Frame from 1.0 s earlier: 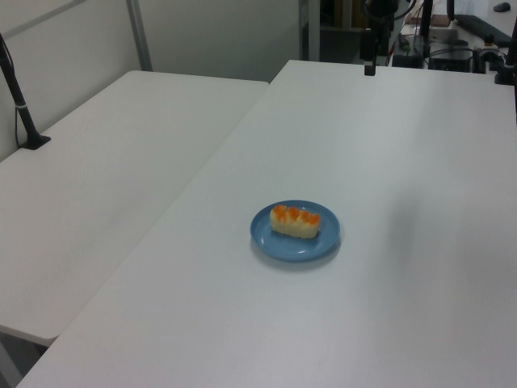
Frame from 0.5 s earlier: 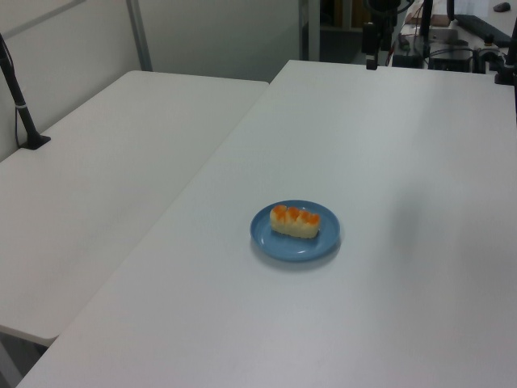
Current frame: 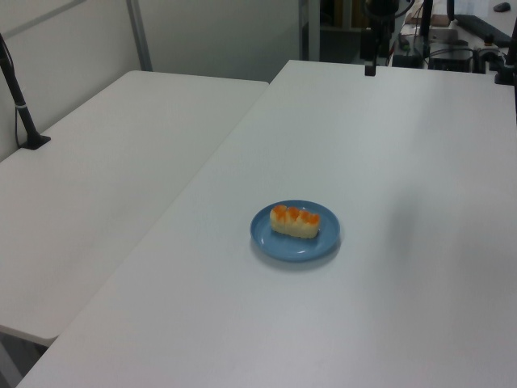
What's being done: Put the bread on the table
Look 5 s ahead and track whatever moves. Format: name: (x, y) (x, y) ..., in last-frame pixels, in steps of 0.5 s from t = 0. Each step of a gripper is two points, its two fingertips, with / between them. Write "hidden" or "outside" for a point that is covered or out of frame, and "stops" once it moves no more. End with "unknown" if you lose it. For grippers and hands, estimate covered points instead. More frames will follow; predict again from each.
bread loaf with orange top: (295, 221) (295, 221) (295, 221) (295, 221) (292, 216) (298, 178) (326, 130) (365, 104) (361, 111) (357, 115) (357, 115)
gripper: (384, 58)/(371, 75) (342, 113)/(328, 132) (317, 184)/(299, 204) (307, 210)/(290, 230) (300, 219)/(294, 227) (301, 180)/(297, 187) (330, 125)/(327, 131) (371, 102)/(370, 107) (364, 111)/(363, 117) (362, 106)/(358, 121) (343, 89)/(335, 106)

